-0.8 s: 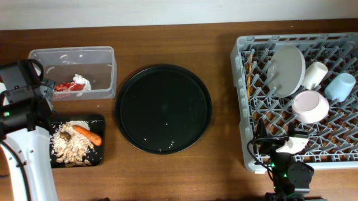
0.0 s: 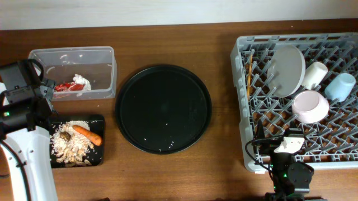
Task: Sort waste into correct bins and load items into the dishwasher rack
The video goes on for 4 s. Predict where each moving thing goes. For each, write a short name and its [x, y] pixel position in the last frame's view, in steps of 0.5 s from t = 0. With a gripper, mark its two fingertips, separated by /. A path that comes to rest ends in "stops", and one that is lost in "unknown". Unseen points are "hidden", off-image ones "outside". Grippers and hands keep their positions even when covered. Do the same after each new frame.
robot's left gripper: [28, 119]/[39, 87] [32, 130]/[44, 99] [66, 113]/[91, 97] [83, 126]/[110, 119] [85, 130]/[114, 126] [80, 129]/[110, 123] stops

